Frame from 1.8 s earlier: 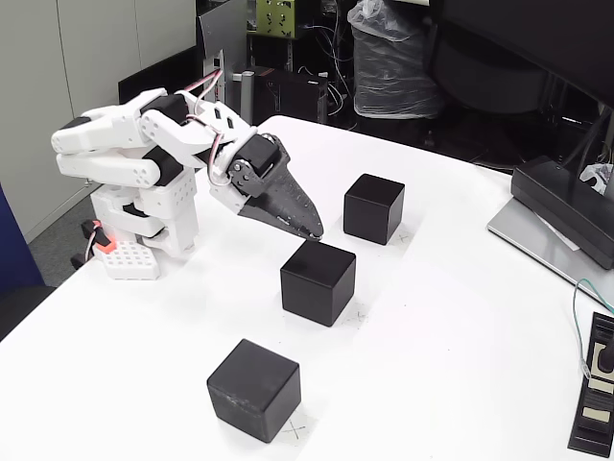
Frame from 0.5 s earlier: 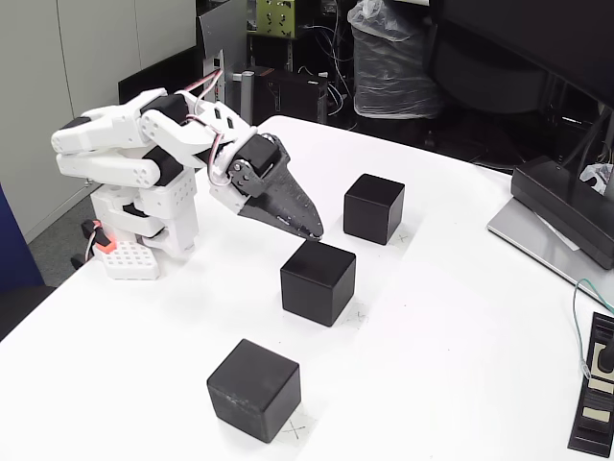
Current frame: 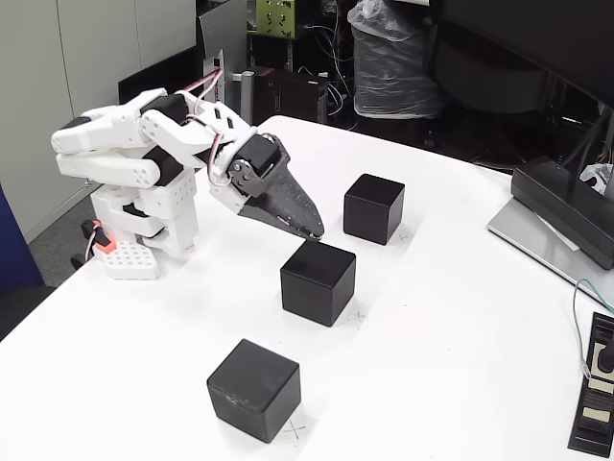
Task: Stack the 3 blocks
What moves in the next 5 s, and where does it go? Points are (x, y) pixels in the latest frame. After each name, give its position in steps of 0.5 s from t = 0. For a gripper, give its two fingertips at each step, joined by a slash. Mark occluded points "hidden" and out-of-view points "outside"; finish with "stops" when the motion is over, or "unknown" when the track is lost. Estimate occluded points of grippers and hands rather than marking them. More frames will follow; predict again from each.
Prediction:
gripper: (323, 237)/(323, 236) (321, 242)/(343, 220) (292, 137)/(312, 99) (297, 137)/(341, 113) (294, 154)/(344, 133) (300, 212)/(375, 213) (291, 244)/(361, 260) (274, 248)/(341, 262) (273, 250)/(340, 257) (274, 263)/(341, 269) (279, 277)/(339, 280)

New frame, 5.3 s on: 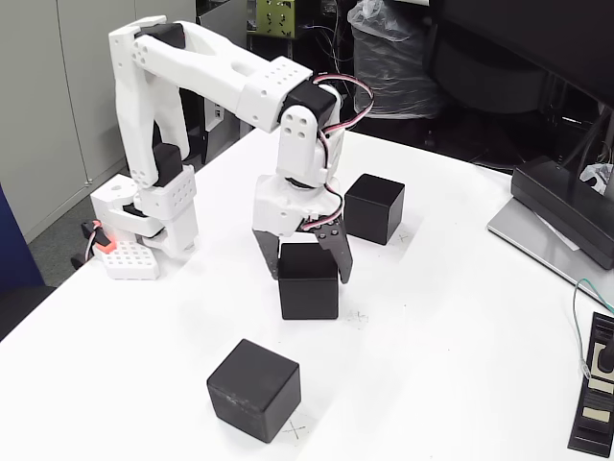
black cube: (308, 279) (345, 257) (362, 230) (367, 201) (371, 172) (372, 168) stops
gripper: (284, 281)/(324, 283) (319, 278)/(361, 275) (363, 191)/(402, 178) (360, 153)/(388, 137) (352, 174)/(382, 163) (352, 176)/(382, 166) (352, 173)/(400, 157) (360, 169)/(411, 150) (372, 186)/(432, 167) (340, 260)/(425, 256) (239, 326)/(325, 350)

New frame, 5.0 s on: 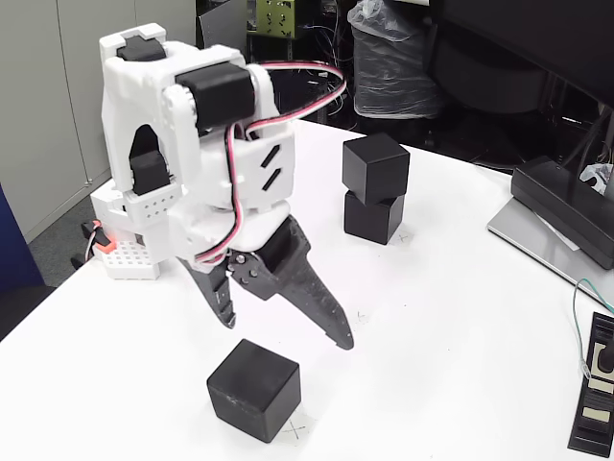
black cube: (254, 390) (254, 390) (254, 390) (252, 389) (246, 385) (252, 370) (284, 343) (352, 292) (406, 232) (431, 121) (403, 55)
gripper: (239, 326)/(325, 350) (206, 336)/(290, 362) (205, 337)/(289, 361) (207, 382)/(284, 411) (209, 389)/(267, 412) (210, 389)/(256, 408) (251, 347)/(298, 357) (323, 301)/(375, 299) (378, 244)/(425, 239) (406, 136)/(448, 117) (381, 75)/(416, 48)

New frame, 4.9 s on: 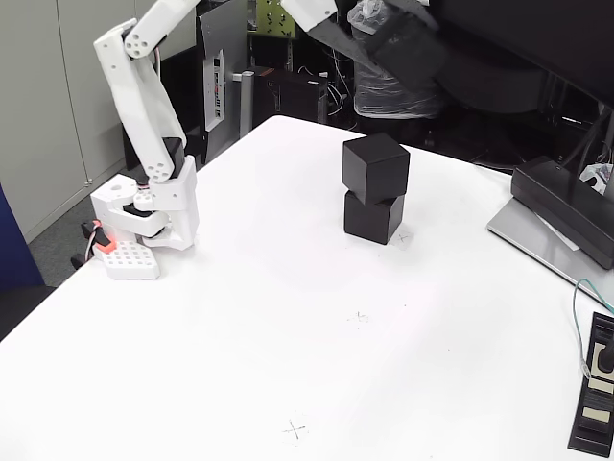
black cube: (407, 49) (377, 96) (366, 113) (366, 119) (367, 123) (368, 127) stops
gripper: (387, 71)/(421, 44) (356, 113)/(392, 93) (345, 128)/(380, 112) (343, 129)/(378, 113) (343, 129)/(378, 113) (342, 130)/(393, 108) (341, 127)/(393, 103) (321, 74)/(368, 32) (292, 76)/(293, 74) (268, 78)/(268, 78) (292, 109)/(292, 109)

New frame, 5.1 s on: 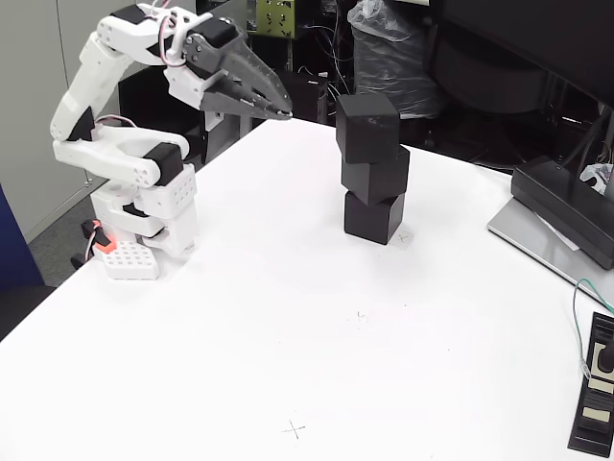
gripper: (293, 116)/(293, 116) (308, 188)/(308, 188) (319, 230)/(319, 230) (323, 236)/(323, 236) stops

